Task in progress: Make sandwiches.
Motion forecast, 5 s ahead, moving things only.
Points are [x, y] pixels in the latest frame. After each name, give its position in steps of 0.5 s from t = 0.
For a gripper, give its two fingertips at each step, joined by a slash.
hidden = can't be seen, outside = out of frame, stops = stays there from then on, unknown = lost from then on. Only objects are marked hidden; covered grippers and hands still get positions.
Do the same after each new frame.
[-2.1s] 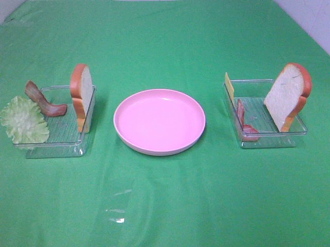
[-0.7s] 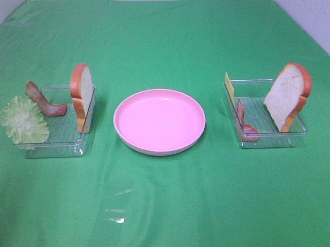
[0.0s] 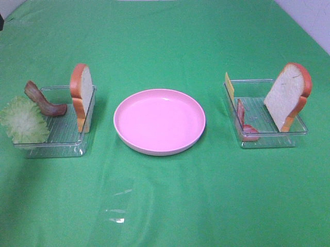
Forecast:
bread slice: [82, 98] [82, 98] [82, 98] [82, 98] [82, 98] [80, 100] [77, 104] [74, 92] [73, 40] [108, 41] [167, 87]
left gripper: outside [1, 42]/[26, 37] [5, 51]/[62, 48] [43, 68]/[95, 68] [55, 83]/[105, 84] [62, 91]/[99, 91] [68, 89]/[83, 91] [65, 77]/[80, 79] [63, 24]/[78, 26] [98, 27]/[111, 26] [157, 74]/[169, 74]

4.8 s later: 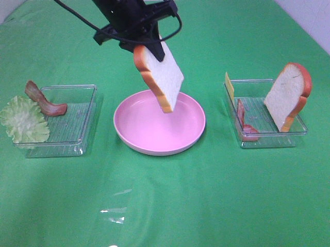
bread slice: [159, 75] [177, 103] [175, 112] [173, 114] [162, 118] [159, 123] stops
left gripper: [149, 62]/[161, 61] [167, 92]/[179, 91] [166, 101]/[178, 101] [159, 103]/[178, 102] [133, 95]/[179, 91] [114, 55]/[161, 54] [83, 14]/[135, 13] outside outside [0, 99]/[18, 95] [0, 112]/[44, 110]

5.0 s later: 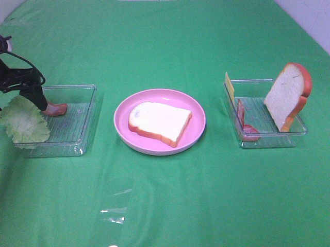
green lettuce leaf: [25, 121] [25, 121] [26, 121] [28, 121] [51, 109] [93, 85] [135, 61] [172, 84] [173, 101] [168, 120] [167, 121]
left gripper: [0, 112]/[44, 110] [2, 110]/[49, 112] [11, 114]/[41, 116] [20, 118]/[32, 119] [47, 107]/[50, 108] [90, 83]/[94, 83] [133, 59]/[137, 59] [173, 81]/[176, 80] [173, 97]/[176, 96] [164, 115]/[168, 115] [162, 116]/[166, 116]

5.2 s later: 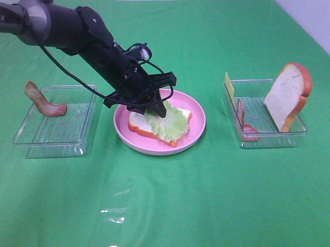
bacon strip: [44, 102] [44, 102] [44, 102] [44, 102] [44, 102] [44, 102] [44, 102] [44, 102] [44, 102] [45, 101] [48, 96]
left gripper: [161, 117]/[165, 116] [138, 102]/[180, 93] [110, 74]/[156, 75] [50, 53]/[100, 53] [13, 57]/[49, 54] [0, 71]/[28, 67] [2, 90]/[41, 84] [9, 99]/[46, 91] [19, 96]/[44, 90] [34, 90]/[38, 89] [38, 82]/[42, 81]

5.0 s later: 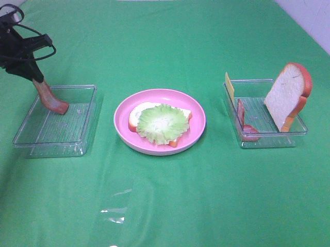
bacon strip: [48, 96] [86, 71] [123, 46] [185, 80] [194, 88] [183, 105] [172, 118] [168, 117] [162, 119] stops
left gripper: [38, 82]/[42, 81] [79, 57]/[83, 56] [119, 32]/[123, 31] [184, 65]/[188, 65] [194, 74]/[197, 73] [174, 92]/[178, 91] [155, 106]/[159, 106] [146, 105]/[161, 106] [129, 99]/[171, 105] [123, 92]/[167, 99] [86, 73]/[134, 80]

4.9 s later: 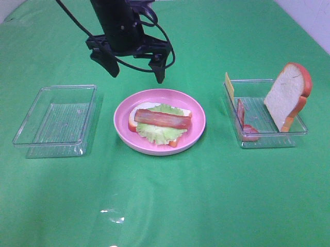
left gripper: [115, 77]/[160, 83] [13, 63]/[69, 71] outside outside outside outside outside outside outside outside outside

